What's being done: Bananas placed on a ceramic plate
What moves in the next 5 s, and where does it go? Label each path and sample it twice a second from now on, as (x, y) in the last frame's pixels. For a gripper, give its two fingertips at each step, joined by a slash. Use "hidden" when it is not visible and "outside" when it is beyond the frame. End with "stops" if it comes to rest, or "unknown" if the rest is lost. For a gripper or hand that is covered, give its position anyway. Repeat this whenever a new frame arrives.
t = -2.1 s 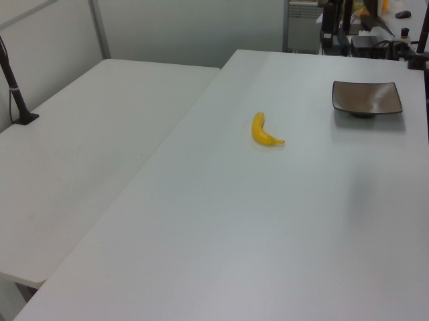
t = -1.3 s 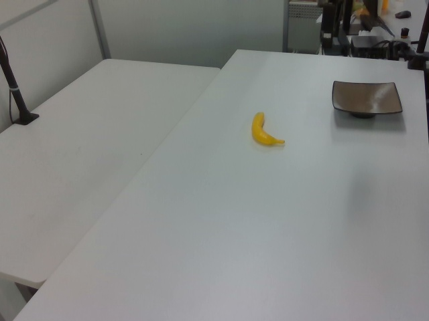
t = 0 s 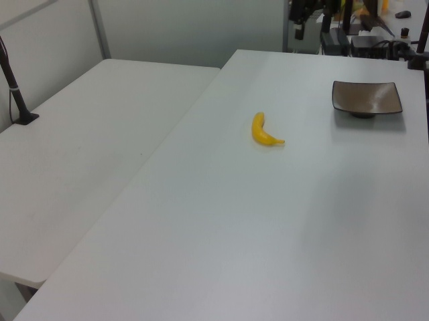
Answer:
yellow banana: (262, 132) (262, 132) (262, 132) (262, 132) (262, 132) (262, 132) (262, 132) (262, 132) (262, 130) (259, 116) (276, 78)
gripper: (324, 33)/(300, 39) (297, 43)/(269, 45) (285, 61)/(258, 63) (281, 81)/(255, 85) (272, 99)/(246, 103) (269, 114)/(245, 119) (270, 124)/(246, 130) (268, 129)/(244, 134) (260, 132)/(251, 134) (256, 119)/(248, 120) (273, 78)/(264, 79)

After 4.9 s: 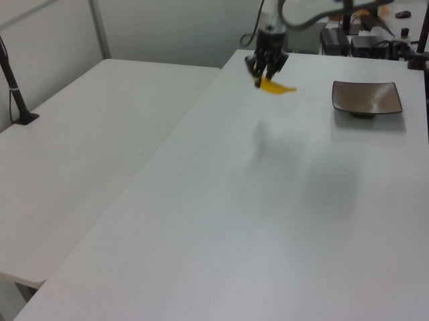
yellow banana: (269, 84) (312, 51) (352, 43) (369, 55) (375, 70) (375, 84) (374, 92) (372, 95) (368, 100) (373, 100) (373, 100)
gripper: (267, 85)/(259, 86) (311, 54)/(304, 57) (354, 45)/(350, 49) (372, 58)/(368, 62) (379, 73)/(375, 78) (379, 86)/(375, 92) (375, 95)/(370, 101) (374, 96)/(369, 102) (378, 89)/(365, 105) (371, 71)/(357, 87) (355, 38)/(340, 51)

